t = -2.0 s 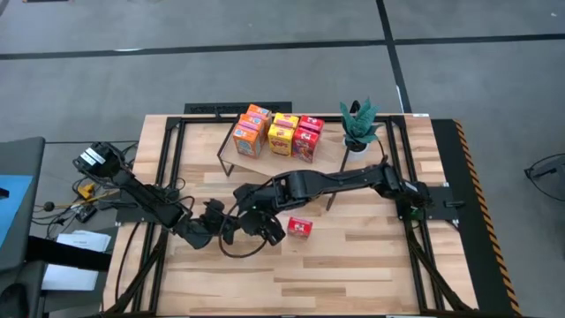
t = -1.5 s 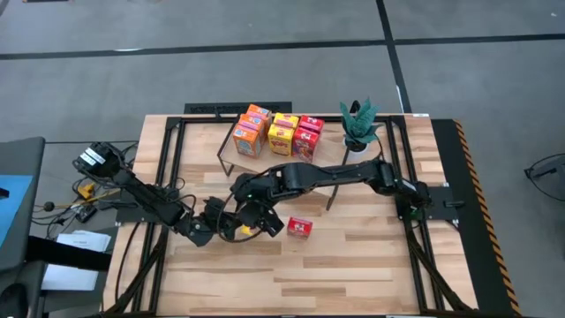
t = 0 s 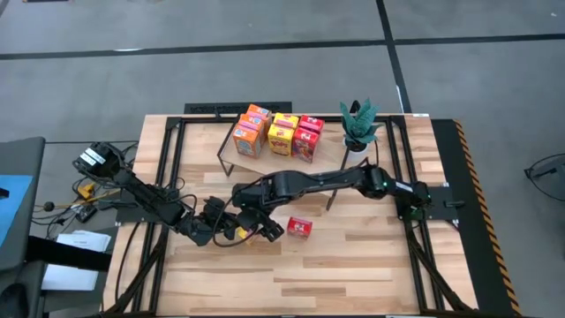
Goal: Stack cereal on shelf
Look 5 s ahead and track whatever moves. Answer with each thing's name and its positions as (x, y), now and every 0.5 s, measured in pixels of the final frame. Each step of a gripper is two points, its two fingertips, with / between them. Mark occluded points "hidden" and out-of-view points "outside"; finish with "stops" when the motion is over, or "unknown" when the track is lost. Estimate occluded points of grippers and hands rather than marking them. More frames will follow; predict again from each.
yellow cereal box: (247, 232) (248, 232) (249, 232) (252, 231) (262, 200) (268, 177) (275, 154) stops
robot's right gripper: (256, 235)/(244, 219) (258, 231)/(247, 216) (258, 230)/(249, 218) (260, 227)/(254, 217) (270, 197)/(268, 185) (286, 157)/(291, 145) stops

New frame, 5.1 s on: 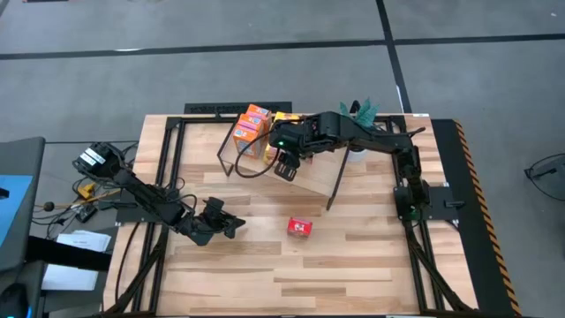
robot's left gripper: (238, 218)/(246, 222) (238, 218)/(246, 222) (238, 218)/(246, 222) (238, 218)/(246, 222) (238, 218)/(246, 222) (238, 218)/(246, 223) (238, 218)/(246, 223) (237, 217)/(245, 222) (238, 218)/(246, 222) (265, 203)/(265, 204) (271, 173)/(271, 173)
robot's right gripper: (283, 158)/(289, 146) (283, 159)/(289, 147) (280, 159)/(287, 145) (287, 157)/(295, 142) (297, 160)/(299, 154) (294, 168)/(294, 168) (285, 168)/(286, 167) (284, 159)/(284, 158) (284, 169)/(284, 168) (301, 159)/(301, 159) (314, 163)/(314, 163)

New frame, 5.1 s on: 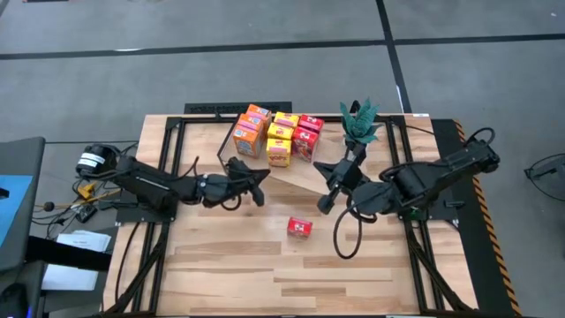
robot's left gripper: (270, 170)/(270, 170) (268, 160)/(268, 160) (268, 157)/(268, 157) (267, 157)/(267, 157) (268, 157)/(268, 157) (268, 158)/(268, 158) (269, 157)/(269, 157) (271, 174)/(271, 174) (255, 192)/(256, 205) (253, 195)/(256, 211) (252, 198)/(255, 213)
robot's right gripper: (314, 163)/(315, 163) (316, 163)/(316, 163) (314, 164)/(314, 164) (294, 166)/(294, 165) (289, 153)/(289, 153) (289, 155)/(290, 155) (291, 153)/(291, 152) (297, 186)/(298, 182) (304, 243)/(307, 219) (300, 238)/(304, 217) (301, 235)/(305, 215)

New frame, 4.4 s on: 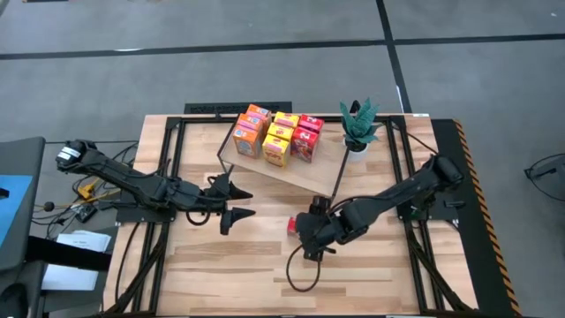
red cereal box: (299, 228) (299, 228) (299, 228) (299, 228) (299, 227) (297, 212) (300, 188) (306, 160) (302, 163) stops
robot's right gripper: (300, 240)/(305, 218) (301, 236)/(305, 215) (301, 238)/(306, 218) (302, 236)/(307, 219) (304, 234)/(307, 220) (303, 231)/(305, 221) (309, 178)/(314, 168) (314, 161)/(319, 153) (308, 167)/(313, 157) (305, 166)/(309, 156) (304, 162)/(310, 149)

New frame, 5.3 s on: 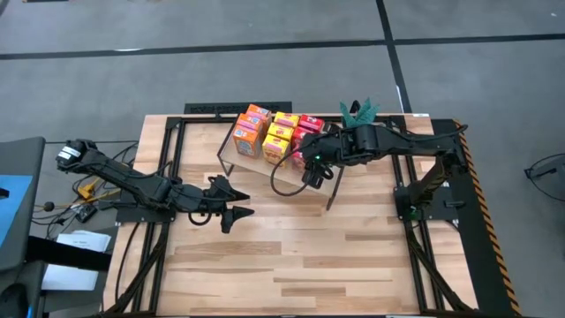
robot's left gripper: (250, 197)/(254, 210) (250, 197)/(254, 210) (250, 196)/(254, 209) (250, 194)/(254, 207) (249, 193)/(254, 206) (249, 192)/(254, 205) (248, 192)/(254, 205) (248, 191)/(254, 204) (248, 191)/(254, 204) (248, 193)/(253, 206) (242, 178)/(243, 196)
robot's right gripper: (304, 162)/(310, 148) (308, 155)/(315, 140) (334, 166)/(336, 162) (322, 162)/(323, 161) (317, 158)/(318, 157) (315, 157)/(316, 156) (314, 159)/(315, 158) (314, 157)/(315, 156) (315, 153)/(316, 152) (312, 159)/(312, 158) (353, 155)/(353, 151)

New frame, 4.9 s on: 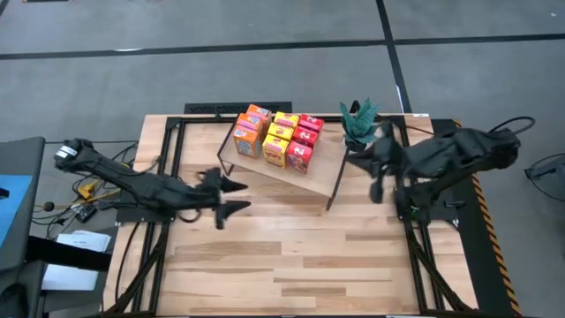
robot's left gripper: (248, 187)/(251, 202) (211, 168)/(209, 186) (223, 188)/(222, 202) (224, 191)/(225, 203) (210, 179)/(212, 191) (218, 197)/(215, 212) stops
robot's right gripper: (342, 158)/(343, 156) (368, 162)/(369, 158) (363, 176)/(362, 174) (354, 199)/(354, 197) (362, 193)/(361, 190) (356, 198)/(356, 195) stops

